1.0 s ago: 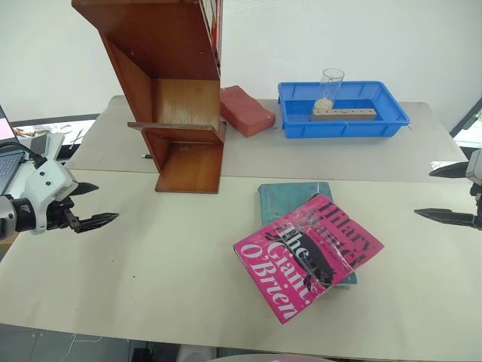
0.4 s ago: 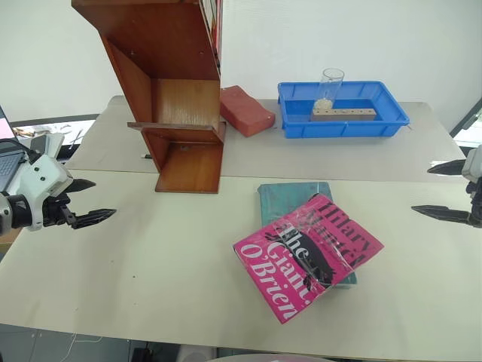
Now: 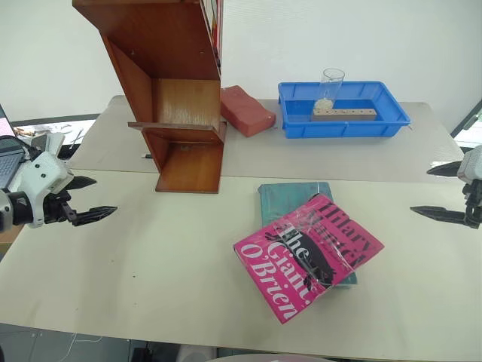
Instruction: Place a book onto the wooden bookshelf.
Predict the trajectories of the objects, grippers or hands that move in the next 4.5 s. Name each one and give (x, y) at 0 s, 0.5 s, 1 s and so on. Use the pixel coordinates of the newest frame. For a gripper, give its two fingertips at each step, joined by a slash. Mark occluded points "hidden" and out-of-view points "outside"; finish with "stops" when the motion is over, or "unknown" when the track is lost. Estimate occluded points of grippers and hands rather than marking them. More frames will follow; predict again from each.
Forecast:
pink book: (306, 253) (306, 253) (306, 253) (299, 251) (282, 246) (270, 229) (299, 83) (230, 84) (191, 117) (195, 114)
left gripper: (97, 181)/(117, 207) (139, 179)/(154, 201) (236, 204)/(247, 212) (258, 227)/(264, 226) (265, 228)/(270, 224) (249, 214)/(252, 210) (270, 81)/(277, 97) (235, 76)/(238, 93) (200, 110)/(203, 123) (160, 94)/(163, 142)
right gripper: (426, 172)/(410, 208) (420, 189)/(410, 210) (388, 261)/(388, 263) (354, 258)/(354, 260) (334, 235)/(334, 237) (329, 225)/(329, 227) (357, 198)/(357, 201) (346, 158)/(346, 161) (334, 138)/(334, 140) (337, 134)/(337, 137)

